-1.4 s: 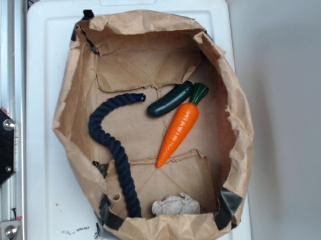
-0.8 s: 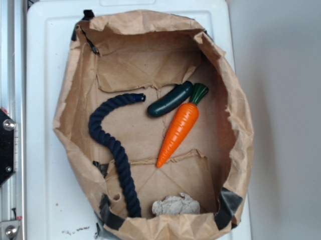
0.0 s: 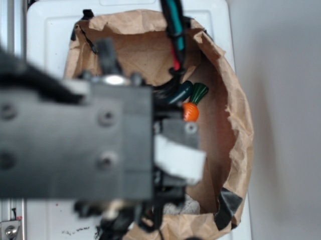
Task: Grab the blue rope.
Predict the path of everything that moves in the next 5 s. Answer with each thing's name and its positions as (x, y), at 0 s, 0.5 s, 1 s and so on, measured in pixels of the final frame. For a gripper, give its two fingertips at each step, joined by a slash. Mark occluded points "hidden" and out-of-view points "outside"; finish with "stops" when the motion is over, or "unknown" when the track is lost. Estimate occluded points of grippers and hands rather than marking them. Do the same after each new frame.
black robot gripper: (125, 133)/(113, 182) (140, 124)/(124, 174) (155, 116)/(136, 166) (149, 120)/(125, 163) (150, 122)/(122, 159) (157, 124)/(125, 157) (148, 128)/(112, 154) (142, 132)/(104, 154) (134, 144)/(99, 163) (130, 147)/(99, 165) (119, 151)/(107, 160)

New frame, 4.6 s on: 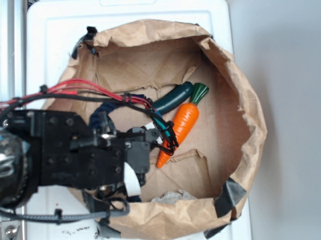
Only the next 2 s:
dark blue rope: (116, 149) (121, 147) (143, 132) (165, 118) (178, 109)
crumpled paper ball: (174, 203) (171, 203) (160, 202) (150, 202) (144, 202)
black robot gripper: (129, 147)/(99, 165) (124, 148)/(112, 156) (147, 129)/(135, 138) (170, 111)/(158, 121) (184, 100)/(172, 110)

